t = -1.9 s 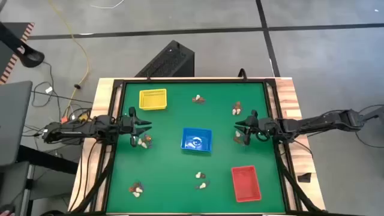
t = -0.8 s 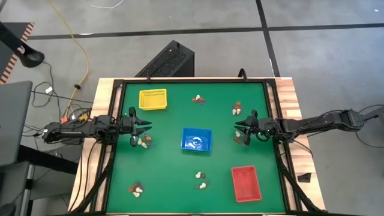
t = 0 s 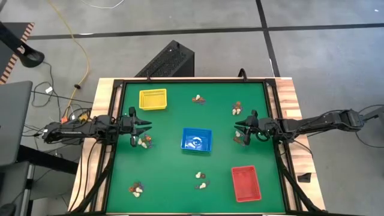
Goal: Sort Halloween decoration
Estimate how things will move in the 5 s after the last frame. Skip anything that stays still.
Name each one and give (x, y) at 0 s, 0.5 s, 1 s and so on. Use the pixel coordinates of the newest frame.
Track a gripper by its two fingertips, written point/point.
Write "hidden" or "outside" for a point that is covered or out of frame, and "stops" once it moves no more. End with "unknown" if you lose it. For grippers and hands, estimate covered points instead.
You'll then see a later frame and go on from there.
robot's left gripper: (152, 124)/(152, 127) (152, 124)/(152, 127) (152, 124)/(152, 127) (151, 120)/(151, 122) (154, 114)/(154, 117) (170, 115)/(171, 118) stops
robot's right gripper: (234, 127)/(235, 124) (234, 127)/(235, 124) (234, 127)/(235, 124) (231, 124)/(232, 120) (224, 111)/(225, 107) (232, 109)/(237, 105) (242, 106)/(247, 103) (241, 108)/(245, 106) (241, 111)/(244, 109) stops

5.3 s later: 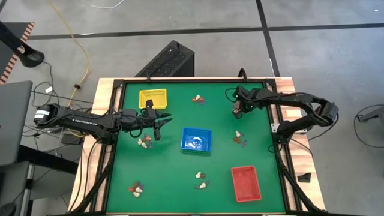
purple bat decoration: (234, 107) hidden (203, 139) (202, 139) (202, 139) (202, 139) (202, 139) (202, 139) (202, 139) hidden hidden
purple bat decoration: (203, 100) (203, 100) (203, 100) (203, 100) (203, 100) (203, 100) hidden hidden hidden hidden (196, 140)
robot's right gripper: (242, 108)/(243, 108) (216, 118)/(216, 118) (202, 140)/(202, 139) (201, 136)/(201, 133) (207, 103)/(209, 100) (203, 102)/(206, 97) (204, 103)/(206, 99) (208, 101)/(208, 101) (202, 113)/(202, 113) (198, 147)/(197, 146) (198, 141)/(198, 139)

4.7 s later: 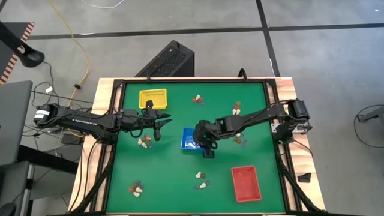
robot's left gripper: (171, 116)/(172, 119) (171, 116)/(172, 119) (169, 128)/(170, 131) (171, 136)/(171, 139) stops
robot's right gripper: (197, 144)/(197, 143) (198, 142)/(198, 138) (199, 166)/(199, 160) (197, 182)/(195, 175) (198, 182)/(195, 174) (199, 178)/(197, 171) (202, 176)/(200, 171) (233, 176)/(233, 171) (250, 178)/(252, 172) (242, 164)/(244, 156) (240, 142)/(244, 135)

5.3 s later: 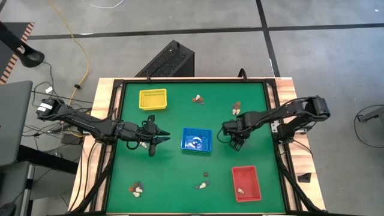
orange pumpkin decoration: hidden hidden hidden hidden (181, 118) (160, 100) (155, 96) stops
robot's left gripper: (170, 134)/(170, 138) (170, 135)/(170, 138) (170, 135)/(170, 138) (170, 135)/(170, 138) (170, 135)/(170, 138) (169, 136)/(170, 139) (167, 132)/(167, 135) (159, 120)/(160, 124) (160, 139)/(160, 141) (153, 146)/(154, 148) (151, 145)/(152, 148)
robot's right gripper: (238, 142)/(242, 136) (238, 145)/(242, 139) (239, 144)/(241, 140) (225, 141)/(226, 138) (187, 124)/(188, 121) (157, 99)/(159, 97) (157, 96)/(159, 93) (179, 114)/(179, 108) (207, 138)/(204, 131) (208, 128)/(207, 120) (207, 129)/(206, 121)

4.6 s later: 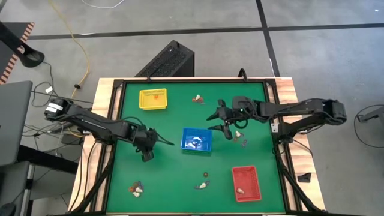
robot's left gripper: (152, 146)/(153, 149) (151, 145)/(152, 148) (151, 145)/(152, 148) (151, 145)/(152, 150) (151, 144)/(152, 150) (150, 145)/(151, 150) (149, 146)/(150, 152) (150, 147)/(150, 150) (154, 149)/(154, 150) (177, 150)/(177, 150) (187, 138)/(187, 138)
robot's right gripper: (208, 128)/(207, 120) (207, 129)/(206, 120) (207, 129)/(206, 120) (207, 129)/(206, 120) (207, 129)/(206, 120) (207, 129)/(206, 120) (207, 129)/(206, 120) (207, 129)/(206, 120) (207, 129)/(206, 120) (208, 130)/(208, 122) (206, 136)/(205, 128)

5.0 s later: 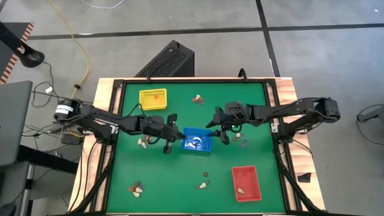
white ghost decoration: (144, 145) (144, 145) hidden hidden hidden hidden hidden hidden hidden (205, 164) (232, 184)
robot's left gripper: (187, 138)/(187, 138) (190, 135)/(190, 140) (158, 135)/(158, 141) (146, 137)/(148, 142) (144, 142)/(146, 147) (145, 144)/(147, 149) (145, 146)/(146, 149) (149, 145)/(150, 149) (177, 148)/(177, 150) (208, 162)/(207, 163) (233, 185)/(233, 185)
robot's right gripper: (206, 136)/(205, 128) (204, 137)/(203, 128) (204, 136)/(202, 128) (204, 136)/(202, 128) (204, 136)/(202, 128) (204, 136)/(202, 128) (204, 136)/(202, 128) (204, 136)/(202, 128) (205, 136)/(203, 128) (218, 140)/(217, 132) (231, 155)/(233, 146)

